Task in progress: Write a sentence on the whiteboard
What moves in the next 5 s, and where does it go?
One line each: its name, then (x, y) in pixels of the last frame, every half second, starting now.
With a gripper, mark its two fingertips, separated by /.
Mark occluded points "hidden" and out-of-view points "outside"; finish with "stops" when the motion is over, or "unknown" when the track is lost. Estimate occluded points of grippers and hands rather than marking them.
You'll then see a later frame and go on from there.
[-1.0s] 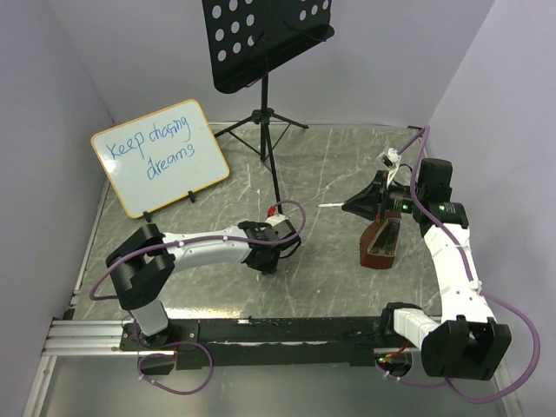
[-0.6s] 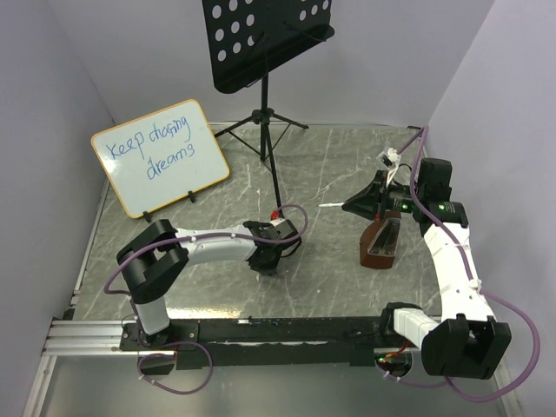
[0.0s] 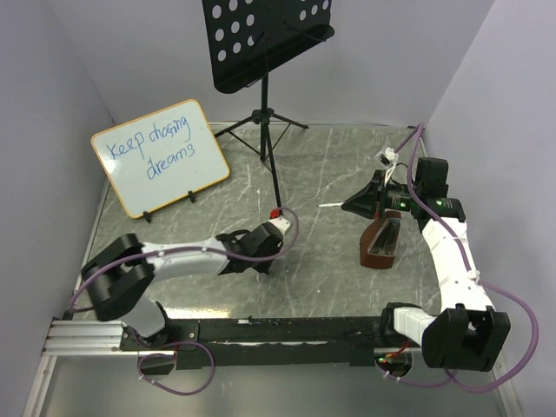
white marker pen: (338, 204) (333, 211) (326, 220) (322, 225) (320, 227) (318, 229) (316, 232) (311, 236) (309, 238) (301, 250) (307, 249)
blue marker cap: hidden hidden (300, 238) (295, 238) (296, 240) (296, 241) (298, 244) (297, 247) (296, 250) (291, 262) (302, 262)
robot's left gripper: (267, 262)/(268, 262) (290, 242)/(290, 242) (298, 243)/(298, 243) (293, 242)/(293, 243) (293, 244)/(293, 244) (294, 245)/(294, 245) (296, 247)/(296, 247) (295, 249)/(295, 250) (296, 254)/(296, 254) (285, 230)/(294, 246) (229, 211)/(252, 216)
robot's right gripper: (342, 205)/(343, 203) (336, 211)/(337, 210) (328, 219)/(329, 218) (325, 225)/(326, 223) (323, 227)/(324, 226) (322, 228)/(323, 227) (318, 232)/(318, 230) (311, 237)/(311, 236) (307, 238)/(307, 237) (301, 248)/(301, 246) (305, 244)/(309, 240)

